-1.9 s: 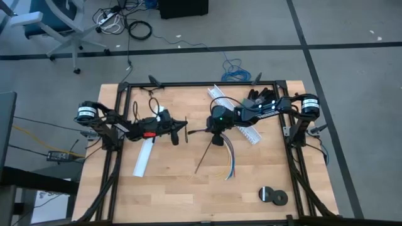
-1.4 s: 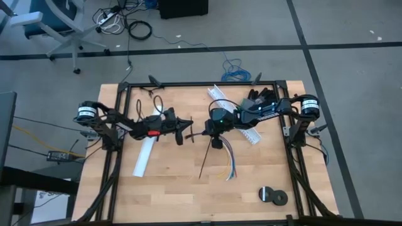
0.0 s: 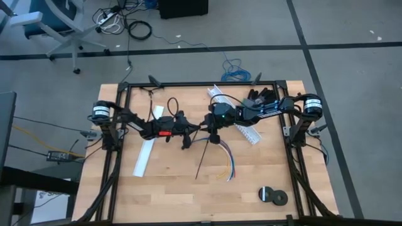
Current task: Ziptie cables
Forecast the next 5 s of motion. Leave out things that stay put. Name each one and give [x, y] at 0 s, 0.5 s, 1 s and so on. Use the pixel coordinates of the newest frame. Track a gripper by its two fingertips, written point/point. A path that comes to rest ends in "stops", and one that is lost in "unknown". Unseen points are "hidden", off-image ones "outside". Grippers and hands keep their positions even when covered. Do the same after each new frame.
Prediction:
robot's left gripper: [200, 127]/[200, 127] [201, 128]/[201, 128] [200, 127]/[201, 127] [200, 125]/[201, 128] [197, 123]/[199, 128] [195, 121]/[197, 125] [193, 123]/[196, 128] stops
robot's right gripper: [199, 129]/[199, 125] [198, 128]/[198, 125] [197, 125]/[197, 125] [197, 125]/[197, 125] [197, 124]/[197, 124] [196, 120]/[196, 120] [197, 124]/[197, 124] [197, 126]/[197, 126] [196, 120]/[196, 120] [195, 126]/[195, 126] [196, 130]/[196, 130]

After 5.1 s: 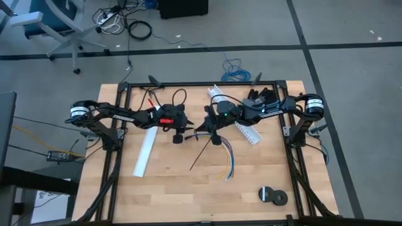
black zip tie: [196, 134] [195, 135] [194, 137] [193, 137] [195, 138] [195, 139] [194, 138] [193, 138] [193, 139] [192, 139] [190, 142]
black zip tie: [201, 153] [202, 155] [204, 157] [205, 158] stops
robot's left gripper: [194, 124]/[194, 128] [195, 127]/[194, 131] [195, 128]/[194, 132] [195, 132]/[195, 135] [195, 134]/[194, 137] [195, 136]/[195, 136] [195, 132]/[195, 135] [196, 134]/[195, 138] [196, 136]/[195, 138] [194, 138]/[194, 139] [192, 138]/[192, 139]
robot's right gripper: [196, 130]/[196, 130] [195, 129]/[195, 129] [196, 130]/[196, 130] [195, 129]/[195, 129] [194, 129]/[194, 129] [194, 129]/[194, 129] [194, 129]/[194, 129] [193, 129]/[193, 129] [193, 130]/[193, 130] [193, 127]/[193, 127] [195, 116]/[195, 116]

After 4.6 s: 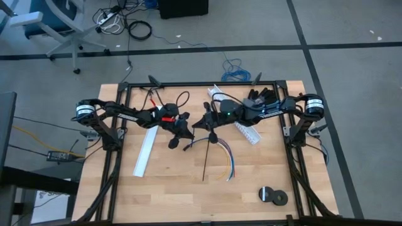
multicolored cable bundle: [221, 151] [221, 151] [221, 151] [221, 151] [221, 151] [221, 151] [221, 151] [221, 150] [221, 150] [223, 147] [225, 143]
black zip tie: [192, 139] [190, 143] [190, 143] [190, 143] [190, 143] [191, 143] [192, 142] [192, 142] [193, 139] [195, 129] [198, 122]
black zip tie: [206, 159] [205, 161] [205, 161] [205, 160] [205, 160] [206, 161] [205, 160] [204, 159] [203, 158] [202, 153] [199, 148]
robot's left gripper: [194, 138]/[193, 139] [192, 138]/[192, 139] [192, 139]/[192, 140] [192, 139]/[192, 140] [193, 140]/[193, 140] [193, 140]/[193, 141] [194, 139]/[194, 140] [195, 138]/[194, 139] [194, 138]/[193, 139] [197, 123]/[197, 123] [197, 119]/[198, 120]
robot's right gripper: [192, 125]/[192, 125] [199, 117]/[199, 117] [195, 137]/[194, 135] [193, 138]/[192, 137] [193, 141]/[192, 139] [192, 142]/[191, 140] [191, 139]/[191, 139] [190, 133]/[190, 133] [197, 117]/[197, 117] [208, 121]/[208, 121] [200, 120]/[200, 120]

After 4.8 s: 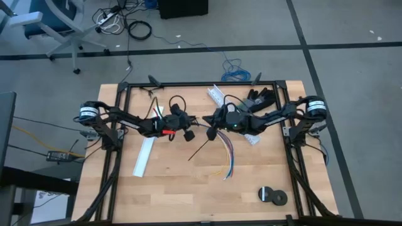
multicolored cable bundle: [225, 144] [226, 143] [229, 145] [232, 147] stops
black zip tie: [196, 122] [200, 124] [206, 129] [213, 131] [217, 130] [217, 128] [217, 126] [217, 123] stops
black zip tie: [200, 149] [200, 148] [208, 148] [213, 148] [214, 147] [213, 146] stops
robot's left gripper: [196, 117]/[196, 118] [200, 122]/[201, 123] [207, 127]/[207, 128] [217, 129]/[217, 130] [218, 127]/[218, 128] [217, 125]/[217, 126] [217, 120]/[218, 121] stops
robot's right gripper: [203, 117]/[203, 117] [199, 122]/[200, 120] [210, 124]/[212, 121] [218, 130]/[219, 126] [222, 128]/[224, 125] [220, 127]/[222, 124] [216, 121]/[219, 117] [215, 121]/[217, 117] [214, 119]/[214, 119] [214, 120]/[214, 120] [216, 113]/[216, 113]

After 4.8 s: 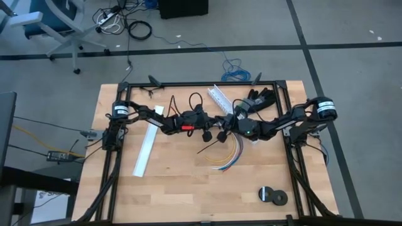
robot's right gripper: [215, 117]/[215, 117] [222, 106]/[222, 106] [225, 117]/[225, 117] [215, 124]/[216, 122] [215, 122]/[217, 118] [214, 119]/[216, 117] [215, 118]/[215, 118] [215, 114]/[215, 114] [222, 108]/[222, 108] [227, 118]/[227, 118] [216, 124]/[220, 119]

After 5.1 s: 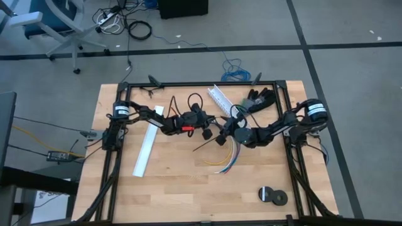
black zip tie: [216, 121] [216, 121] [216, 120] [216, 120] [216, 119] [217, 127] [218, 136] [221, 134] stops
black zip tie: [209, 141] [209, 141] [209, 141] [209, 141] [209, 141] [210, 143] [220, 151] [219, 156] [217, 151] stops
robot's left gripper: [215, 116]/[215, 117] [215, 116]/[215, 117] [215, 116]/[215, 117] [215, 116]/[216, 117] [215, 116]/[216, 117] [215, 121]/[215, 122] [218, 131]/[218, 132] [221, 130]/[221, 131] stops
robot's right gripper: [215, 122]/[220, 117] [214, 120]/[217, 116] [214, 118]/[217, 115] [215, 117]/[215, 117] [216, 113]/[216, 113] [222, 109]/[222, 109] [232, 121]/[232, 121] [227, 126]/[227, 126] [221, 127]/[222, 127] stops

